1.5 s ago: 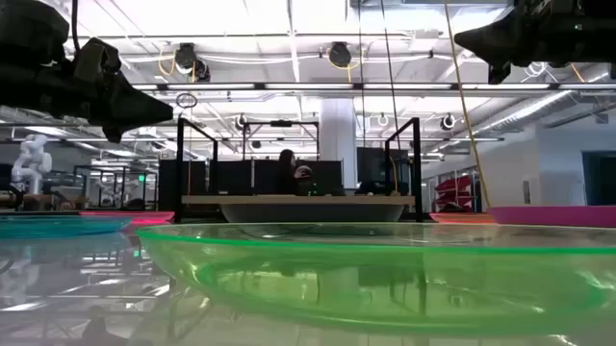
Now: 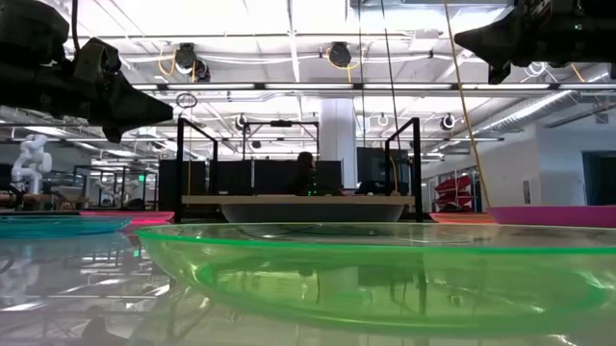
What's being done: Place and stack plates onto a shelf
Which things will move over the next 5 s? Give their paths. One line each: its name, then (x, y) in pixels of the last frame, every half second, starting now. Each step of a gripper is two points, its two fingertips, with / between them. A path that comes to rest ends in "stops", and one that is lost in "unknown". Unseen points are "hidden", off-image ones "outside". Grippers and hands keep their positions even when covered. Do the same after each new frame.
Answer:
robot's right gripper: (455, 41)/(454, 41) (455, 41)/(454, 41) (455, 41)/(454, 42) (455, 41)/(454, 42) (455, 41)/(454, 41) (455, 41)/(454, 42) outside (452, 4)/(452, 6) (416, 5)/(416, 6) (453, 32)/(453, 32) (496, 154)/(494, 155)

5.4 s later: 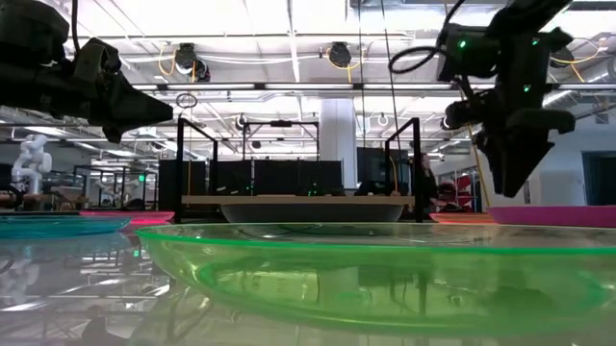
magenta plate: (574, 216) (572, 216) (564, 216) (537, 215) (479, 156) (397, 69) (310, 2) (257, 73) (255, 108) (253, 144) (254, 163)
robot's right gripper: (507, 197)/(498, 196) (501, 217)/(491, 215) (498, 216)/(494, 215) (497, 212)/(497, 212) (477, 172)/(477, 172) (403, 80)/(403, 80) (335, 24)/(335, 24) (293, 91)/(293, 91) (287, 149)/(287, 149) (290, 156)/(290, 156) (294, 167)/(294, 167)

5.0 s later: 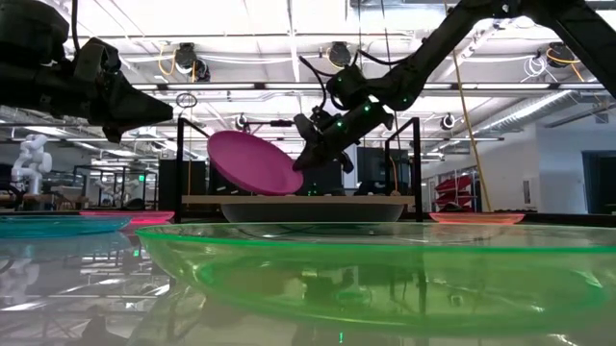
magenta plate: (254, 163) (267, 178) (288, 189) (295, 192) (312, 204) (319, 204) (330, 204) stops
dark gray plate: (312, 213) (312, 213) (312, 213) (312, 213) (312, 213) (319, 213) (336, 213) stops
robot's right gripper: (294, 167)/(294, 167) (294, 167)/(294, 167) (292, 167)/(292, 167) (281, 133)/(285, 136) (309, 112)/(301, 107) (370, 184)/(359, 177) (393, 194)/(377, 185) (416, 148)/(393, 145) (374, 154)/(357, 152) (332, 179)/(322, 177) (334, 200)/(329, 198)

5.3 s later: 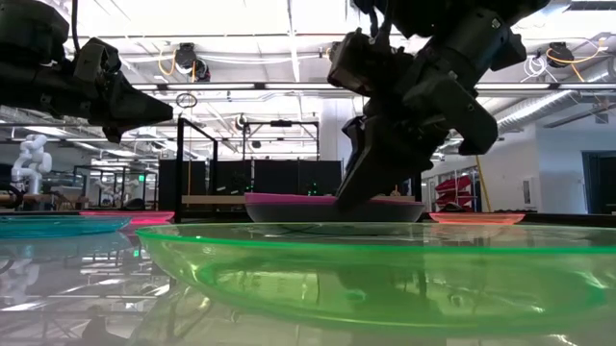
magenta plate: (331, 203) (321, 191) (314, 175) (286, 155) (279, 122) (262, 155) (257, 178) (257, 186) stops
dark gray plate: (335, 213) (323, 207) (318, 212) stops
robot's right gripper: (338, 207)/(336, 206) (333, 179)/(333, 179) (329, 156)/(329, 156) (294, 125)/(294, 125) (274, 104)/(274, 104) (250, 134)/(250, 134) (245, 173)/(245, 173) (241, 172)/(243, 171) (271, 53)/(272, 54) outside (399, 7)/(397, 11)

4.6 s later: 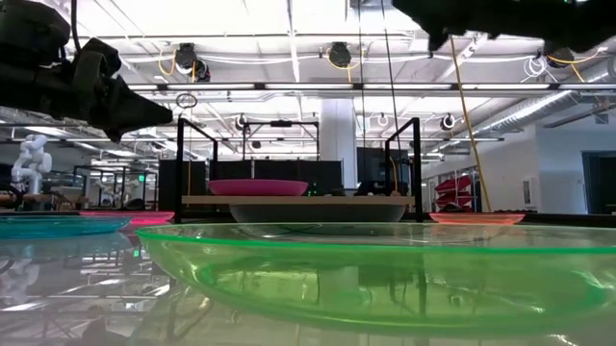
dark gray plate: (318, 213) (318, 213) (318, 213) (318, 213) (318, 213) (318, 213) (316, 194) (314, 169) (304, 142) (265, 118) (257, 148)
robot's left gripper: (173, 119)/(172, 115) (174, 111)/(173, 106) (170, 36)/(167, 27) (222, 59)/(220, 54) (233, 96)/(228, 96) (243, 134)/(234, 136) (261, 212)/(250, 219) (268, 204)/(261, 209) (265, 128)/(264, 129) (248, 126)/(248, 126) (246, 147)/(246, 148)
robot's right gripper: outside (398, 10)/(397, 14) (397, 13)/(396, 17) (396, 20)/(395, 25) (395, 24)/(395, 29) stops

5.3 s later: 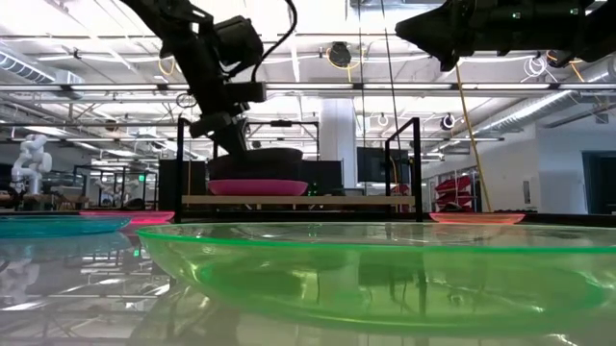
dark gray plate: (255, 163) (257, 172) (256, 182) stops
robot's left gripper: (247, 162)/(246, 163) (251, 168)/(249, 170) (248, 168)/(245, 173) (256, 97)/(255, 99) (237, 41)/(235, 33) (231, 57)/(229, 49) (231, 58)/(229, 49) (231, 60)/(229, 50) (231, 60)/(229, 50) (231, 60)/(229, 50) (229, 72)/(227, 63)
robot's right gripper: (395, 27)/(395, 31) (395, 32)/(395, 36) (395, 33)/(395, 37) (395, 35)/(394, 39) (395, 37)/(394, 41) (395, 37)/(394, 41) (388, 23)/(387, 27) (494, 65)/(485, 74) (539, 78)/(530, 86) (508, 68)/(508, 68) (557, 115)/(557, 115)

